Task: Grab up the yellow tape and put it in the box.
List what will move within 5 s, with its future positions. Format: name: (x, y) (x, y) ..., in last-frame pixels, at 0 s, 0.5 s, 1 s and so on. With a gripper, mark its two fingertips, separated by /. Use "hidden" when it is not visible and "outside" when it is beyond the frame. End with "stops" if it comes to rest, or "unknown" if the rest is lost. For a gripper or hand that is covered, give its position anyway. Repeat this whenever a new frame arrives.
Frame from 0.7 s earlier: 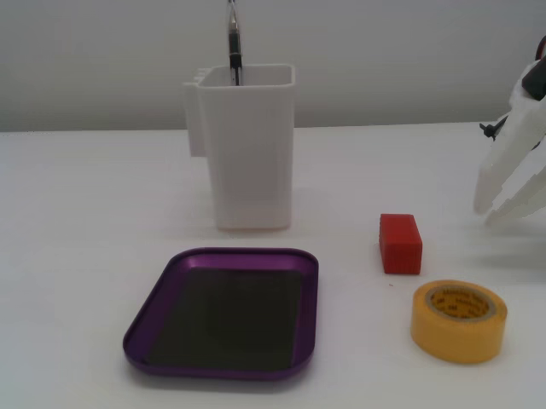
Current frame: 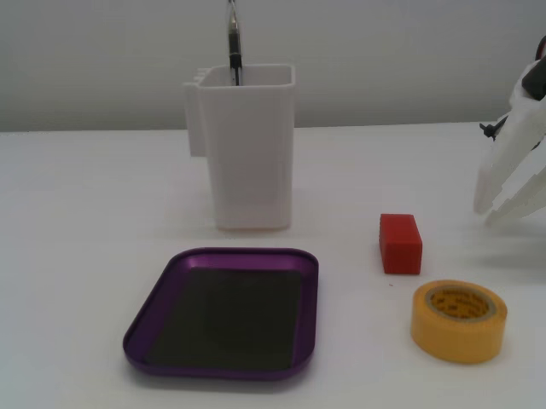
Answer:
white robot gripper: (479, 212)/(487, 224) (477, 211)/(486, 223) (482, 201)/(492, 212) (497, 200)/(520, 208) (507, 212)/(529, 220) (503, 225)/(515, 236) (493, 222)/(504, 235) (486, 210)/(495, 223) (478, 197)/(487, 210) (468, 249)/(511, 246) (464, 306)/(535, 288)

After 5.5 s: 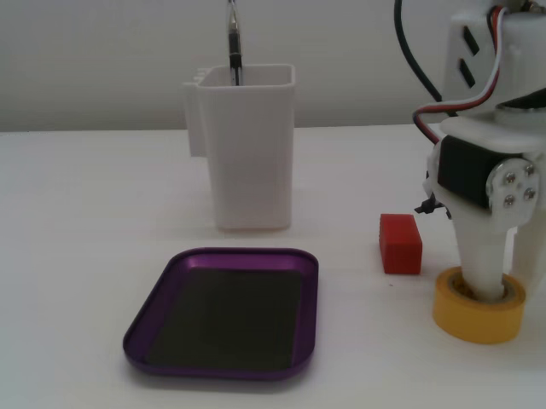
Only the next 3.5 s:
yellow tape roll: (479, 304) (378, 297) (277, 290) (216, 294) (215, 313) (213, 328) stops
white robot gripper: (490, 315)/(521, 307) (390, 306)/(422, 306) (291, 298)/(322, 306) (231, 292)/(263, 306) outside outside outside (454, 187)/(535, 241)

